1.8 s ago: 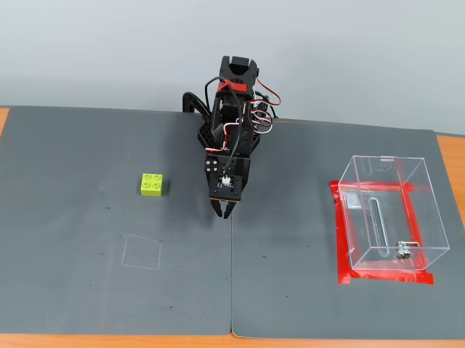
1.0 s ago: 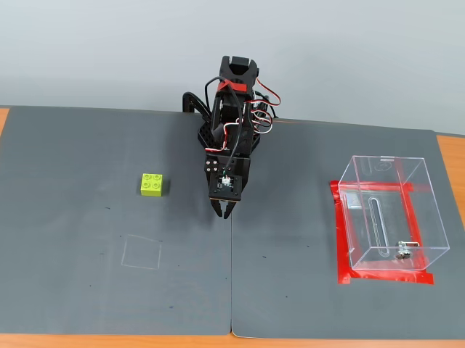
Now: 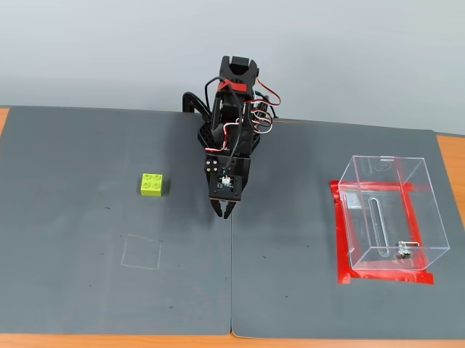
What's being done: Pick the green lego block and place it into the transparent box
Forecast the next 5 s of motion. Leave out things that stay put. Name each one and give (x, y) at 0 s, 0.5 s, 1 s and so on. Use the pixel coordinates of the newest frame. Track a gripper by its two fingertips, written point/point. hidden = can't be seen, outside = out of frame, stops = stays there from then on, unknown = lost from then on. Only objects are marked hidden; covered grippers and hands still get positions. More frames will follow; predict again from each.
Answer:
gripper: (221, 217)/(221, 217) (221, 217)/(221, 217) (221, 217)/(221, 217) (237, 217)/(237, 217) (242, 212)/(242, 212) (207, 206)/(207, 206) (168, 188)/(168, 187) (156, 181)/(156, 169) (151, 190)/(150, 171) (142, 191)/(140, 172) (140, 195)/(138, 176)

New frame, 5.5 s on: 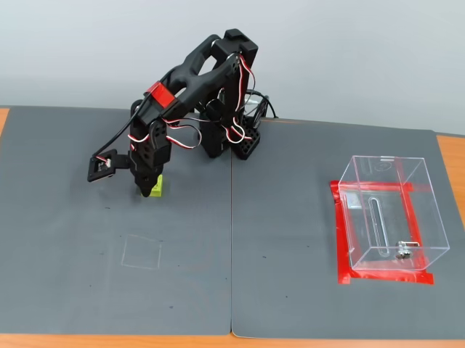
green lego block: (151, 185) (151, 185) (151, 185) (151, 186) (151, 188) (138, 196) (209, 210) (296, 189) (384, 168) (411, 179) (418, 185)
gripper: (145, 197)/(143, 178) (149, 197)/(146, 179) (149, 198)/(147, 180) (152, 198)/(151, 188) (151, 199)/(149, 189) (146, 209)/(138, 201) (222, 220)/(207, 218) (316, 203)/(302, 208) (390, 171)/(381, 180) (419, 177)/(413, 187) (417, 183)/(412, 192)

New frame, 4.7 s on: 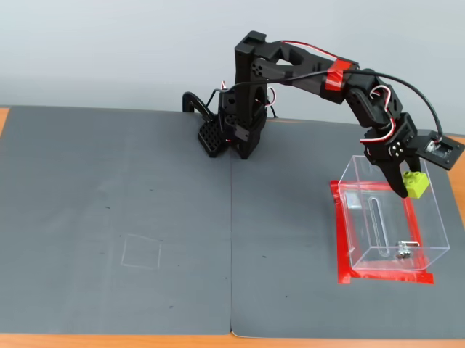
green lego block: (416, 184) (420, 186) (379, 194) (376, 189) stops
gripper: (417, 183)/(412, 192) (422, 183)/(416, 194) (424, 181)/(418, 193) (404, 192)/(404, 193) (322, 196)/(322, 196) (242, 203)/(242, 203) (224, 213)/(224, 213) (218, 219)/(218, 219) (224, 219)/(224, 219) stops

